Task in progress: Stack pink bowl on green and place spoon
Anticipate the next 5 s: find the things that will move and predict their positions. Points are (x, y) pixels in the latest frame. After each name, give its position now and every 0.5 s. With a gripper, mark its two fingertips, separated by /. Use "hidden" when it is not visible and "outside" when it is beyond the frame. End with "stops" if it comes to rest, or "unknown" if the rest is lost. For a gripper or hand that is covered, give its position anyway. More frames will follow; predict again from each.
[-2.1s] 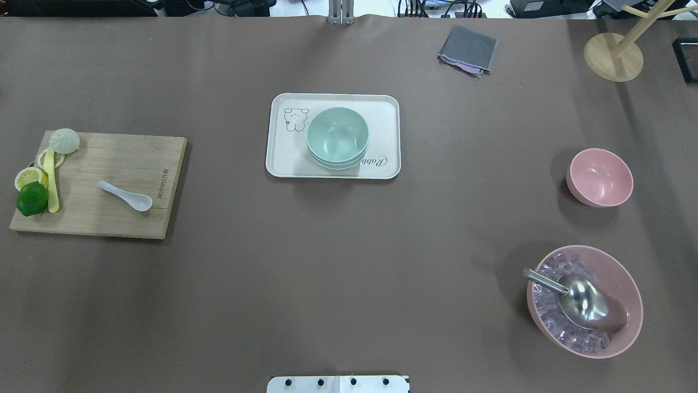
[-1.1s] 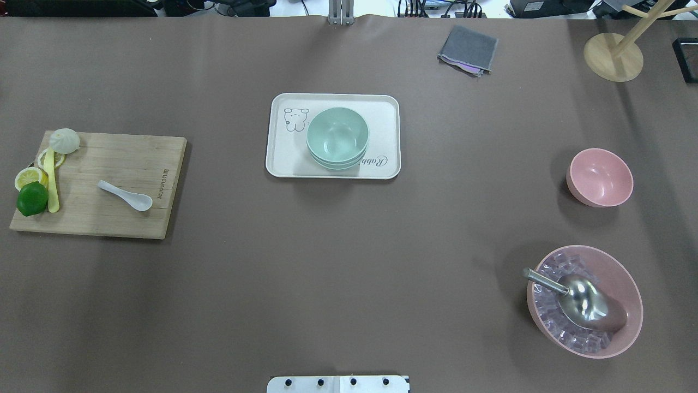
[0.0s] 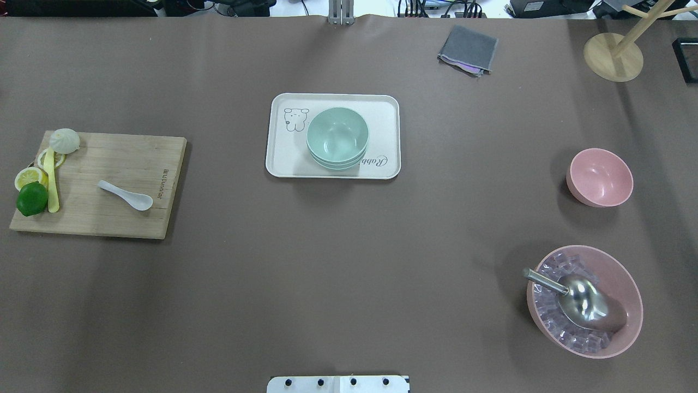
small pink bowl: (600, 178) (600, 178) (600, 178) (600, 178) (600, 178) (600, 178) (600, 178) (593, 173) (551, 141) (468, 103) (360, 98)
robot's left gripper: outside outside outside outside outside outside outside outside outside outside/(21, 144) (44, 165)/(86, 148)
robot's right gripper: outside outside outside outside (683, 182)/outside (633, 191)/(670, 188) (614, 179)/(648, 180) (608, 177)/(619, 178) (579, 158)/(581, 158) (472, 112)/(474, 113) (381, 116)/(383, 117)

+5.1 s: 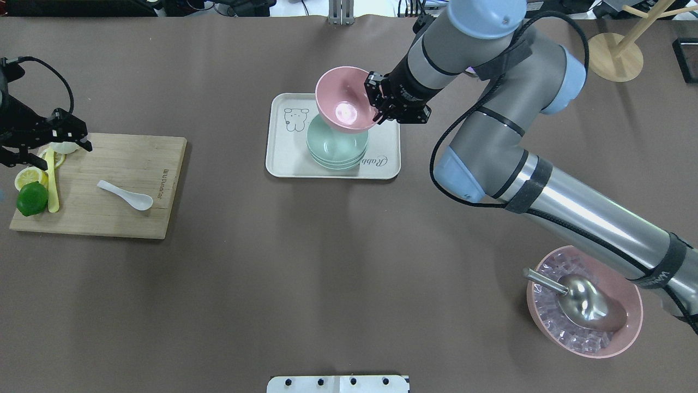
small pink bowl: (347, 99) (336, 118) (333, 123) (335, 129) (337, 135) stops
white soup spoon: (128, 196) (128, 196) (128, 196) (128, 196) (128, 196) (127, 199) (126, 206) (194, 172) (259, 144) (304, 129) (341, 117)
robot's left gripper: (46, 166)/(88, 149) (63, 169)/(104, 152) (75, 172)/(114, 151) (100, 189)/(136, 165) (110, 199)/(143, 177) (111, 202)/(130, 189) (122, 198)/(124, 196) (190, 164)/(193, 162) (282, 111)/(285, 109) (315, 101)/(318, 99) (295, 117)/(322, 89)
robot's right gripper: (377, 119)/(379, 120) (364, 136)/(366, 137) (363, 139)/(364, 140) (359, 138)/(365, 141) (346, 119)/(382, 139) (349, 111)/(386, 134) (350, 109)/(388, 133) (386, 108)/(423, 132) (462, 109)/(500, 130) (479, 112)/(517, 132) (484, 107)/(522, 128)

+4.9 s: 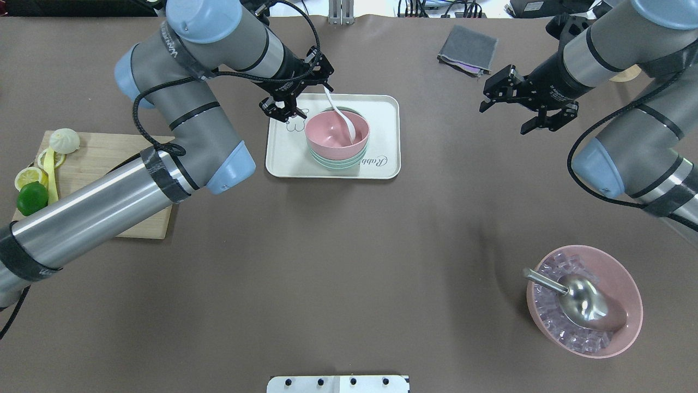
robot's left gripper: (302, 113)/(325, 91) (196, 121)/(229, 95) outside/(34, 141) outside outside outside outside outside outside outside outside
robot's right gripper: (483, 109)/(520, 129) (536, 101)/(574, 119) (664, 117)/outside outside outside outside outside outside outside outside outside

